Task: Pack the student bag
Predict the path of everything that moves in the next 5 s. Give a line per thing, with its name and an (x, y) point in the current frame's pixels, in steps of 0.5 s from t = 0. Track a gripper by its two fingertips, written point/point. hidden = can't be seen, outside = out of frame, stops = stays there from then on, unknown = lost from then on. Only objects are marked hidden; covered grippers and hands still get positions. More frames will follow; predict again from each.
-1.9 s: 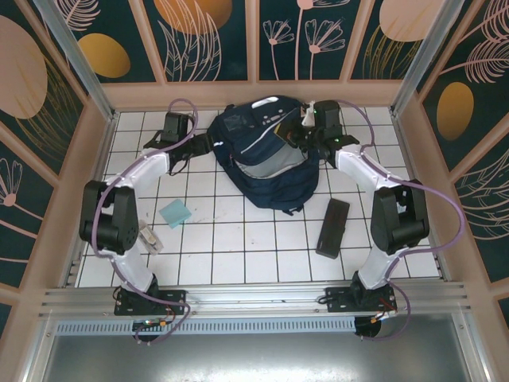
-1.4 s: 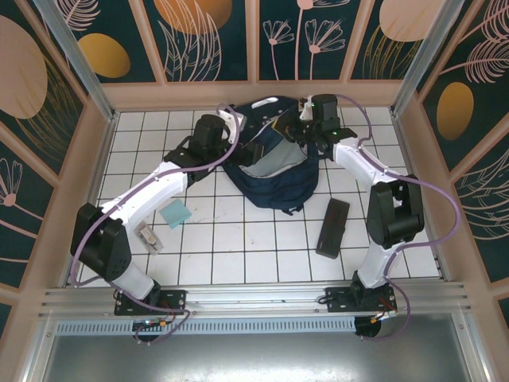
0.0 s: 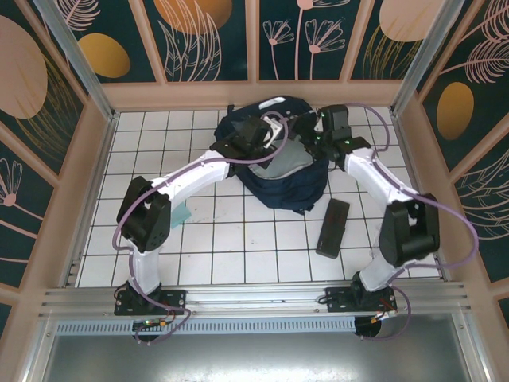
black pencil case: (333, 228) (333, 228) (329, 212) (321, 185) (313, 158) (293, 149) (275, 140) (273, 137) (274, 138) stops
left gripper: (269, 163)/(272, 158) (261, 151)/(263, 146) (258, 146)/(260, 140) (258, 145)/(260, 139) (258, 144)/(260, 138) (264, 142)/(264, 136) (268, 139)/(268, 133) (266, 135)/(266, 128) (267, 137)/(267, 131) stops
right gripper: (289, 128)/(293, 122) (311, 185)/(330, 194) (315, 194)/(339, 208) (310, 171)/(330, 184) (304, 148)/(321, 159) (289, 141)/(303, 152) (275, 134)/(286, 145) (275, 122)/(288, 115) (320, 145)/(333, 132) (374, 187)/(387, 188) (384, 212)/(401, 224)

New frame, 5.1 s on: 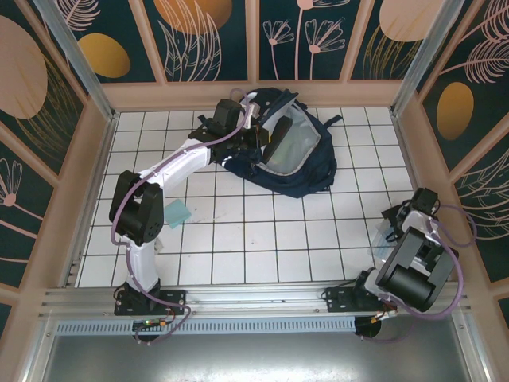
clear plastic pouch with blue contents: (393, 236) (389, 238) (378, 221) (363, 198) (326, 156) (284, 141) (277, 143) (285, 142) hidden hidden hidden
left gripper: (267, 140)/(267, 134) (267, 140)/(267, 134) (265, 139)/(265, 132) (264, 138)/(264, 131) (264, 137)/(264, 131) (263, 136)/(263, 130) (266, 135)/(266, 128) (274, 131)/(273, 125) (286, 121)/(285, 113) (261, 129)/(258, 120) (254, 131)/(250, 122)
right gripper: (383, 216)/(400, 228) (377, 216)/(387, 224) (374, 205)/(381, 211) (365, 188)/(370, 193) (330, 150)/(334, 155) (285, 131)/(289, 137) (271, 131)/(276, 136) (288, 132)/(297, 124) (281, 161)/(287, 151) (261, 179)/(266, 169) (264, 180)/(270, 174)

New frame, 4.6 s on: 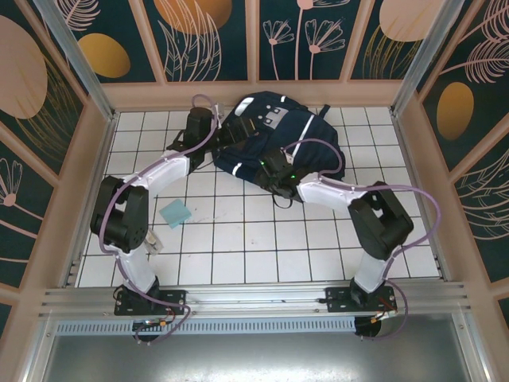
navy backpack: (280, 143) (279, 142) (279, 141) (274, 141) (255, 143) (249, 144) (251, 145) (246, 145) (235, 148) stops
left gripper: (254, 131)/(251, 122) (254, 131)/(249, 122) (253, 131)/(248, 123) (246, 134)/(241, 126) (228, 149)/(224, 141) (226, 161)/(223, 155) (230, 162)/(227, 155) (221, 152)/(218, 145) (203, 130)/(198, 121) (202, 162)/(198, 154) (208, 166)/(204, 160)
right gripper: (256, 181)/(262, 172) (266, 180)/(272, 175) (277, 178)/(283, 177) (275, 175)/(280, 175) (233, 169)/(233, 161) (236, 174)/(236, 167) (281, 171)/(280, 164) (282, 171)/(279, 163) (242, 181)/(238, 173) (224, 178)/(223, 170) (242, 185)/(239, 176)

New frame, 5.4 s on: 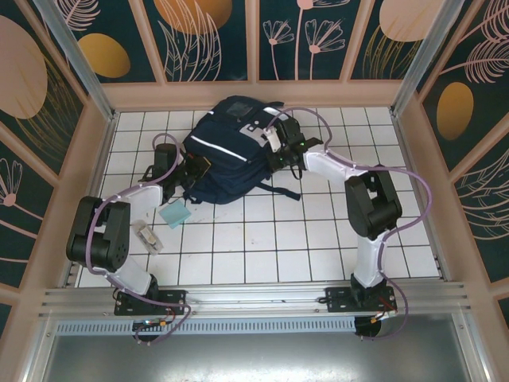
left gripper: (209, 166)/(205, 159) (207, 159)/(202, 152) (206, 153)/(198, 144) (205, 151)/(197, 142) (208, 156)/(201, 147) (211, 160)/(205, 153) (216, 163)/(210, 155) (219, 162)/(212, 155) (219, 162)/(212, 154) (223, 163)/(217, 155) (228, 164)/(223, 156)
right gripper: (270, 169)/(267, 162) (260, 166)/(258, 158) (250, 164)/(248, 154) (241, 164)/(240, 153) (234, 166)/(233, 157) (226, 169)/(225, 161) (222, 172)/(221, 164) (235, 170)/(233, 161) (231, 174)/(230, 165) (239, 170)/(239, 161) (252, 163)/(253, 154)

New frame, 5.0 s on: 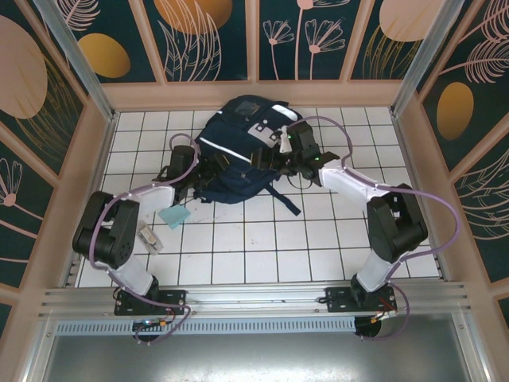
navy backpack: (246, 147) (246, 147) (242, 147) (240, 147) (242, 148) (245, 149) (251, 153) (257, 156) stops
left gripper: (228, 164)/(223, 156) (234, 173)/(230, 165) (245, 181)/(242, 173) (241, 188)/(239, 180) (237, 188)/(236, 180) (232, 184)/(232, 176) (252, 183)/(252, 175) (273, 182)/(272, 174) (266, 183)/(266, 175) (260, 184)/(260, 176) (250, 181)/(251, 173)
right gripper: (252, 163)/(253, 154) (254, 160)/(257, 152) (253, 157)/(256, 151) (251, 156)/(254, 150) (254, 157)/(257, 151) (260, 158)/(262, 150) (275, 154)/(278, 146) (289, 150)/(293, 141) (289, 159)/(293, 151) (289, 168)/(293, 161) (291, 165)/(294, 158)

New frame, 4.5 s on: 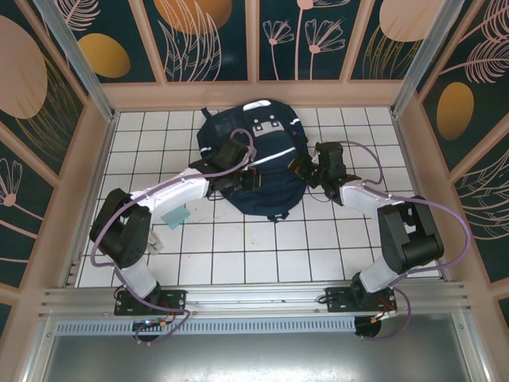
navy backpack: (256, 156) (259, 154) (262, 151) (266, 149) stops
left gripper: (260, 184)/(260, 176) (250, 181)/(251, 173) (240, 178)/(242, 170) (230, 173)/(233, 165) (219, 169)/(220, 159) (208, 187)/(209, 173) (183, 206)/(198, 187) (167, 218)/(191, 197) (163, 220)/(190, 200) (160, 222)/(188, 203) (159, 224)/(187, 205)
right gripper: (289, 168)/(293, 161) (291, 165)/(294, 158) (292, 163)/(295, 156) (293, 159)/(297, 152) (292, 153)/(296, 144) (278, 155)/(281, 144) (269, 160)/(271, 149) (264, 163)/(266, 151) (263, 164)/(265, 152) stops

